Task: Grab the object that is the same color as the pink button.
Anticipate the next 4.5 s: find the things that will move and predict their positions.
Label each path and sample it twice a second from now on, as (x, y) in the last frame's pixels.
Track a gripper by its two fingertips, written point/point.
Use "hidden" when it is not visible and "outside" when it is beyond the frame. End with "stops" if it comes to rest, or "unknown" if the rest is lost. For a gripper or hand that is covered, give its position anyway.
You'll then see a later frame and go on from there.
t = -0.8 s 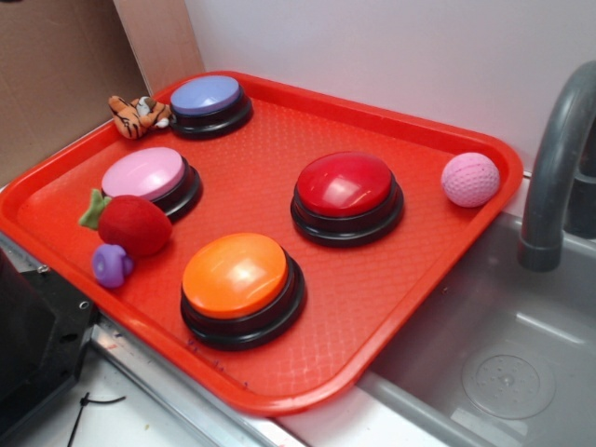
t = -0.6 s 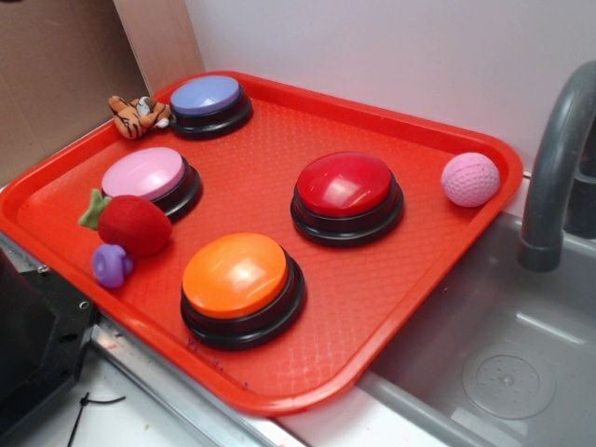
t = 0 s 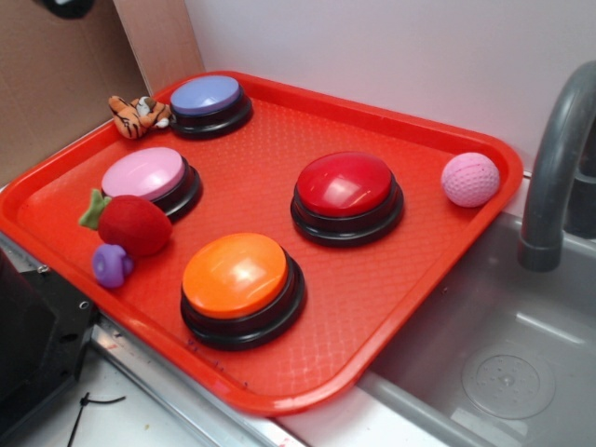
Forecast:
pink dimpled ball: (470, 180) (470, 180) (470, 180) (470, 180) (470, 180) (470, 180) (470, 180) (441, 152) (393, 105) (354, 68)
robot's right gripper: outside/(90, 6) outside/(225, 31) (325, 20)/(331, 62) (409, 71)/(398, 116) (456, 108)/(438, 152) (479, 144)/(459, 188) (488, 172)/(472, 212) (488, 187)/(480, 211) (452, 154)/(452, 171) (328, 39)/(342, 47)

